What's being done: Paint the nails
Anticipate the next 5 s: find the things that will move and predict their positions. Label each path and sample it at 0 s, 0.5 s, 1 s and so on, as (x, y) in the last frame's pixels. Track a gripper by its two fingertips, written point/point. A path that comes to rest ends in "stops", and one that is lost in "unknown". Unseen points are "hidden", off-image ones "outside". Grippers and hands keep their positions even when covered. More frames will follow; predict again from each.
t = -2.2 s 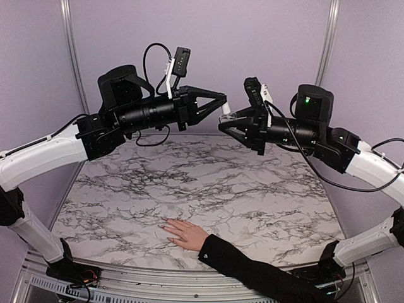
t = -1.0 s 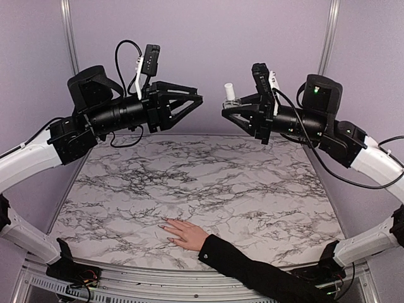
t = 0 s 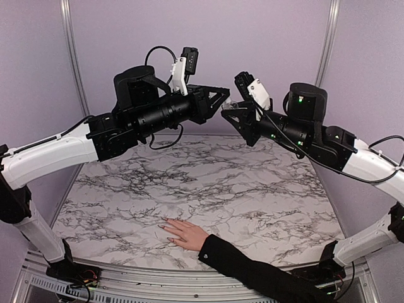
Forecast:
clear nail polish bottle with white cap: (229, 104) (227, 112) (224, 120) (229, 111) (232, 101) (231, 97) (228, 102) (225, 106) (222, 113) (222, 119) (227, 107)
robot's left gripper: (223, 92)/(228, 92) (223, 95)/(226, 96) (222, 109)/(222, 112) (214, 118)/(213, 127) (186, 92)/(193, 97) (208, 96)/(220, 98) (214, 85)/(225, 86) (225, 94)/(227, 95) (222, 98)/(223, 99) (222, 113)/(220, 118) (194, 89)/(198, 97)
robot's right gripper: (223, 113)/(227, 109) (219, 116)/(222, 112) (217, 134)/(216, 128) (218, 134)/(216, 128) (221, 105)/(223, 100) (225, 106)/(230, 102) (222, 111)/(226, 107) (220, 115)/(224, 111) (214, 121)/(216, 116) (214, 140)/(212, 135) (217, 117)/(217, 111)

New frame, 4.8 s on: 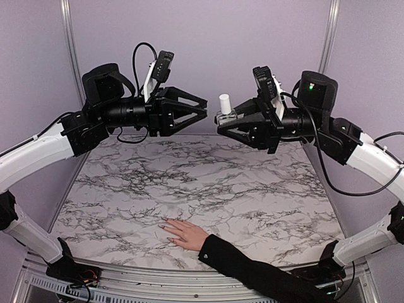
clear nail polish bottle with white cap: (226, 113) (228, 94) (226, 98) (224, 102) (221, 109) (222, 106) (225, 91) (221, 96) (219, 100) (216, 105) (212, 111)
robot's left gripper: (205, 103)/(205, 113) (201, 79)/(212, 83) (218, 85)/(226, 86) (221, 90)/(224, 90) (220, 102)/(220, 104) (212, 111)/(207, 118) (196, 86)/(202, 91) (213, 82)/(221, 81) (220, 85)/(223, 85) (219, 87)/(221, 88) (217, 97)/(216, 99)
robot's right gripper: (218, 129)/(216, 122) (221, 103)/(225, 99) (221, 107)/(225, 102) (217, 110)/(221, 106) (214, 126)/(213, 121) (215, 123)/(212, 117) (218, 97)/(221, 92) (217, 109)/(221, 104) (216, 110)/(221, 105) (209, 116)/(211, 111) (207, 130)/(205, 125)

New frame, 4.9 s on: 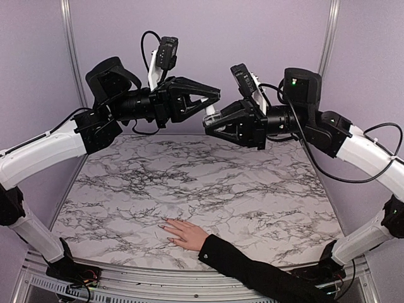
clear nail polish bottle with white cap: (211, 115) (218, 88) (215, 93) (218, 95) (217, 98) (212, 102) (214, 88) (216, 88) (217, 90) (216, 92) (216, 93)
robot's left gripper: (218, 95)/(217, 97) (178, 77)/(180, 81) (199, 73)/(209, 73) (216, 84)/(220, 84) (220, 85)/(222, 87) (213, 95)/(214, 101) (197, 77)/(204, 78) (196, 79)/(203, 77) (209, 77)/(215, 75) (215, 79)/(217, 79) (218, 81)/(219, 82)
robot's right gripper: (207, 128)/(206, 123) (210, 100)/(211, 95) (211, 103)/(215, 98) (213, 103)/(218, 99) (210, 106)/(213, 101) (207, 115)/(207, 109) (208, 98)/(212, 93) (215, 96)/(220, 91) (212, 100)/(217, 96) (210, 101)/(215, 97) (209, 107)/(210, 103)

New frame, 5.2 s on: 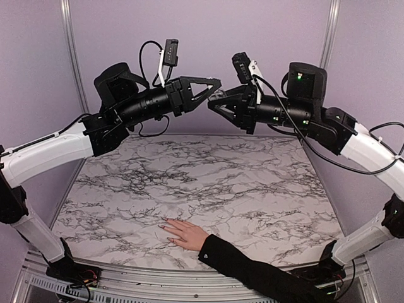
clear nail polish bottle with white cap: (216, 94) (214, 96) (207, 107) (194, 123) (174, 160) (166, 201) stops
robot's left gripper: (217, 83)/(219, 84) (214, 85)/(216, 85) (216, 92)/(216, 94) (195, 106)/(196, 108) (171, 151)/(174, 153) (168, 189)/(171, 190) (165, 189)/(169, 190) (165, 194)/(168, 195) (161, 195)/(171, 200) (153, 171)/(172, 179) (145, 123)/(168, 123)
robot's right gripper: (209, 104)/(211, 100) (207, 105)/(211, 101) (206, 117)/(206, 113) (210, 149)/(209, 122) (219, 142)/(223, 118) (218, 144)/(223, 120) (217, 146)/(222, 122) (217, 147)/(222, 123) (217, 148)/(222, 123) (218, 143)/(225, 121) (232, 117)/(246, 110)

